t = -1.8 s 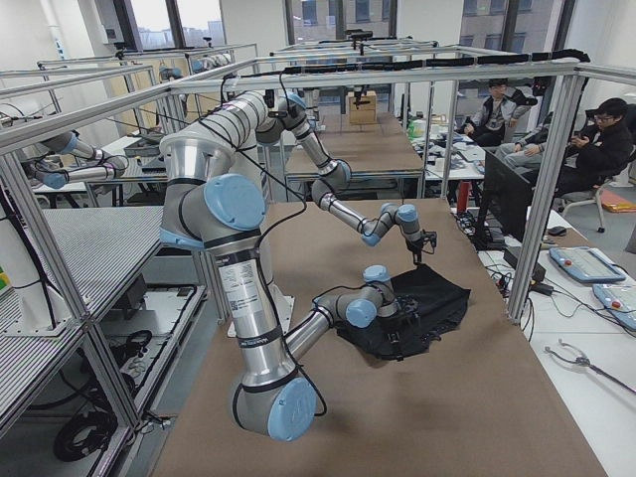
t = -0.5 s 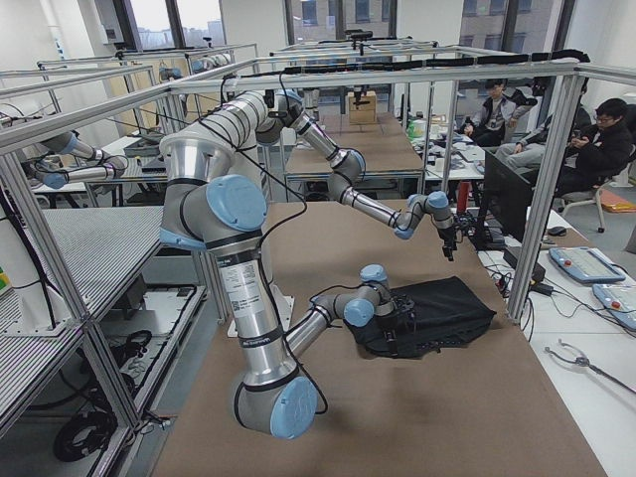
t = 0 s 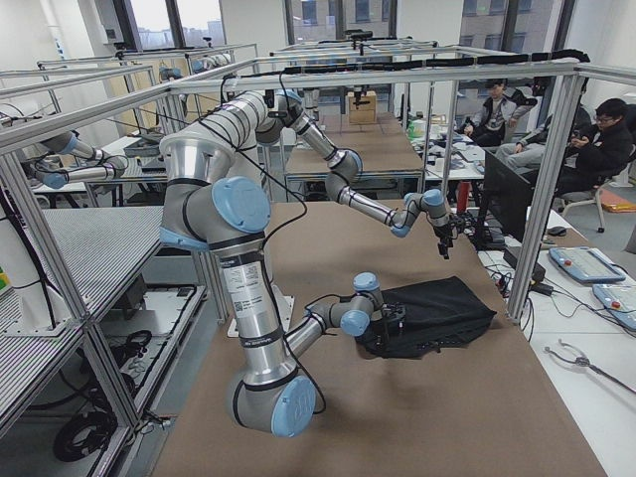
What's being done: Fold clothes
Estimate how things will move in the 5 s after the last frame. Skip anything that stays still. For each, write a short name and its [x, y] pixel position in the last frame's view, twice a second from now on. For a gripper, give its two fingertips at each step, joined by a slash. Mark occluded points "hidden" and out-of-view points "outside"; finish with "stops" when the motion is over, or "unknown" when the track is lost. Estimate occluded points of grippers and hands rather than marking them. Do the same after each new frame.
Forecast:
black shirt: [419, 317] [419, 317] [419, 317] [412, 318] [405, 319] [401, 322] stops
left gripper: [383, 354]/[382, 347] [372, 355]/[372, 348] [366, 352]/[366, 348] [350, 344]/[350, 341] [337, 338]/[337, 335] [334, 341]/[334, 337] [333, 341]/[333, 336] [337, 334]/[337, 328] [340, 329]/[340, 323] [338, 333]/[343, 329] [335, 332]/[341, 328]

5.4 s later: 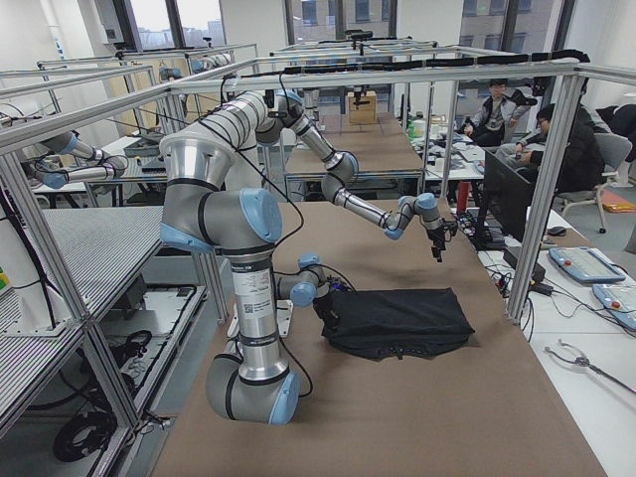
left gripper: [333, 332]/[339, 327] [332, 331]/[338, 326] [331, 331]/[337, 326] [331, 331]/[337, 326] [332, 331]/[338, 327] [333, 331]/[338, 327] [332, 330]/[337, 327] [332, 329]/[335, 327] [330, 331]/[333, 329] [325, 335]/[329, 332] [321, 339]/[325, 336]

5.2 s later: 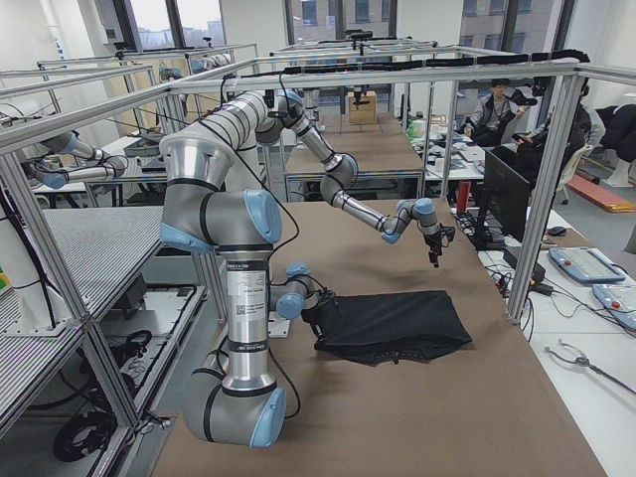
left gripper: [319, 341]/[323, 338] [333, 336]/[335, 331] [346, 331]/[347, 325] [348, 328]/[350, 322] [348, 326]/[351, 320] [349, 324]/[353, 318] [348, 325]/[352, 319] [347, 327]/[352, 321] [347, 328]/[352, 322] [347, 329]/[352, 323] [341, 337]/[346, 331]
right gripper: [435, 268]/[438, 265] [435, 268]/[438, 265] [435, 267]/[438, 264] [411, 271]/[414, 267] [383, 275]/[386, 271] [354, 278]/[357, 275] [340, 283]/[343, 279] [329, 288]/[332, 284] [320, 292]/[323, 288] stops

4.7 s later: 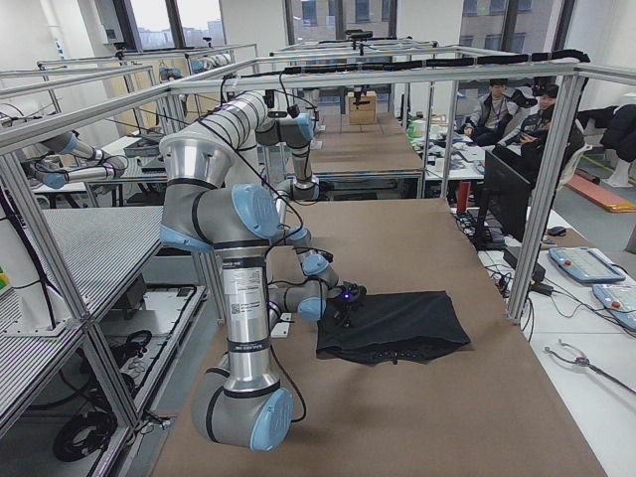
left gripper: [347, 329]/[352, 323] [337, 344]/[342, 338] [330, 353]/[334, 346] [324, 356]/[329, 349] [321, 354]/[326, 348] [320, 351]/[324, 346] [320, 350]/[323, 346] [319, 349]/[321, 347] [320, 346]/[322, 344] [322, 342]/[324, 340] [333, 327]/[335, 325]
right gripper: [320, 292]/[323, 288] [320, 291]/[323, 287] [320, 291]/[323, 288] [320, 292]/[323, 289] [320, 292]/[322, 290] [320, 292]/[322, 290] [320, 292]/[322, 290] [320, 292]/[322, 290] [320, 291]/[322, 289] [321, 290]/[323, 288] [333, 277]/[335, 275]

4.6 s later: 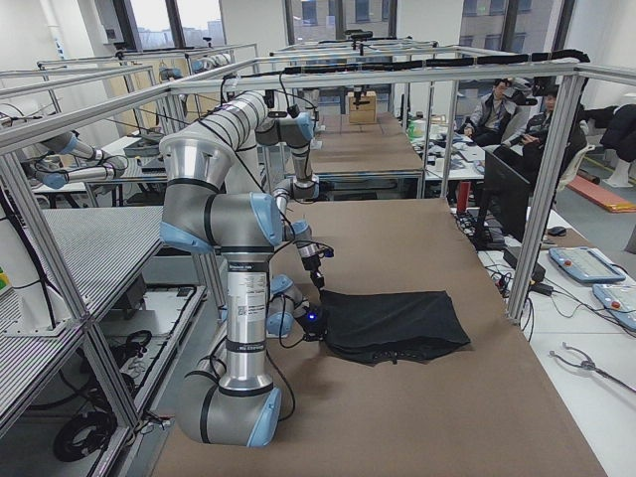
black shirt: [392, 326] [391, 322] [390, 318] [394, 317] [400, 318] [407, 319] [410, 320] stops
metal grabber tool: [596, 371] [607, 374] [617, 377] stops
left gripper: [322, 341]/[324, 339] [335, 323]/[337, 321] [349, 305]/[351, 303] [370, 303]/[372, 301] [396, 310]/[398, 308] [422, 318]/[424, 316] [429, 321]/[431, 318] [421, 320]/[424, 317] [413, 320]/[418, 315] [412, 315]/[417, 310] [426, 310]/[431, 305]
right gripper: [321, 290]/[323, 288] [337, 273]/[339, 271] [352, 256]/[354, 254] [371, 255]/[373, 253] [392, 264]/[394, 262] [413, 273]/[415, 271] [424, 275]/[426, 273] [427, 271]/[430, 268] [430, 267]/[433, 263] [427, 264]/[430, 260] [423, 259]/[426, 256]

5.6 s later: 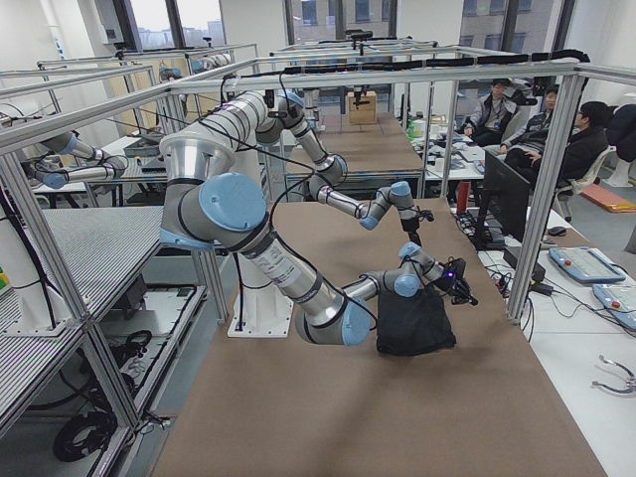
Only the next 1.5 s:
left gripper: [474, 306]/[477, 301] [475, 344]/[479, 339] [476, 381]/[480, 376] [476, 403]/[481, 398]
right gripper: [418, 251]/[421, 248] [412, 240]/[415, 237] [405, 228]/[408, 225] [401, 221]/[404, 218]

